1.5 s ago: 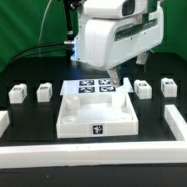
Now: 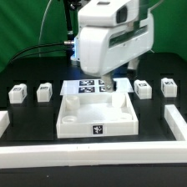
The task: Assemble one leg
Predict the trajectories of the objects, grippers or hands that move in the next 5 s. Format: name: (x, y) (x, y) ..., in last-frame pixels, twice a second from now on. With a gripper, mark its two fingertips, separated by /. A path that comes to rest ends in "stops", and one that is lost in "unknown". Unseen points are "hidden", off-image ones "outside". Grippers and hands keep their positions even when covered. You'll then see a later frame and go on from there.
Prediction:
white square tabletop: (97, 116) (97, 116) (97, 116) (97, 116) (97, 116) (97, 116) (97, 116) (97, 116) (99, 117) (101, 118) (112, 120)
gripper: (113, 90)/(130, 79) (102, 93)/(113, 82) (102, 94)/(112, 83) (106, 92)/(104, 83) (104, 93)/(102, 83) (101, 98)/(99, 86) (102, 104)/(99, 92) (101, 100)/(100, 95) (100, 98)/(100, 97) (101, 98)/(100, 97) (114, 101)/(114, 100)

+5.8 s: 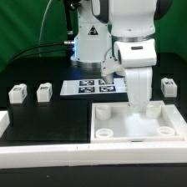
gripper: (134, 107)/(133, 106) (134, 110)/(132, 103) (135, 113)/(131, 100) (132, 92)/(130, 82) (127, 89)/(132, 79) (119, 88)/(140, 81) (136, 81)/(162, 77) (161, 78)/(185, 74) (156, 76)/(181, 73) (154, 77)/(179, 75) (156, 81)/(180, 80)

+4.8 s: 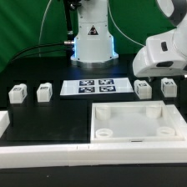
white table leg with tags: (169, 87) (169, 87) (169, 87) (169, 87) (169, 86) (169, 83) (163, 65) (160, 64) (159, 70) (159, 75) (158, 75)
gripper: (155, 80)/(179, 78) (159, 85)/(183, 83) (160, 90)/(183, 88) (158, 91)/(181, 89) (164, 90)/(175, 89) (164, 86)/(174, 86) (156, 62)/(167, 61) (155, 64)/(166, 63) (155, 71)/(166, 69) (155, 72)/(167, 70) (151, 72)/(163, 70)

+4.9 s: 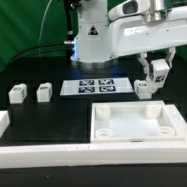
white table leg with tags: (158, 75) (159, 74) (162, 79) (166, 84) (164, 86) (177, 96) (176, 99) (172, 102) (171, 106) (171, 109) (168, 112)
gripper: (152, 73)/(164, 70) (153, 70)/(166, 68) (150, 76)/(163, 74) (160, 77)/(174, 75) (157, 79)/(172, 77) (172, 88)/outside (171, 94)/(185, 90) (165, 95)/(180, 93) (163, 98)/(177, 95) (166, 103)/(180, 100) (163, 107)/(177, 104)

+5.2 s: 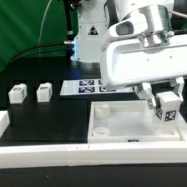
gripper: (159, 108)/(173, 105) (158, 108)/(173, 105) (153, 108)/(185, 102) (151, 104)/(184, 98) (153, 103)/(184, 96) (151, 106)/(183, 95) (152, 107)/(184, 96) (148, 110)/(180, 99) (154, 110)/(172, 103) (156, 109)/(170, 104) (155, 107)/(172, 106)

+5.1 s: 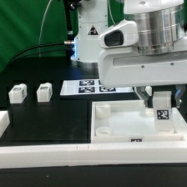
white table leg with tags: (163, 112) (164, 113) (166, 113) (167, 113) (167, 113) (167, 113) (167, 114) (167, 114) (167, 114) stops
gripper: (155, 107)/(172, 107) (156, 105)/(170, 109) (158, 105)/(169, 111) (150, 106)/(182, 113) (152, 109)/outside (152, 113)/(185, 105) (158, 112)/(179, 107) (161, 111)/(176, 107) (160, 110)/(177, 110) (161, 109)/(175, 112) (167, 108)/(175, 114)

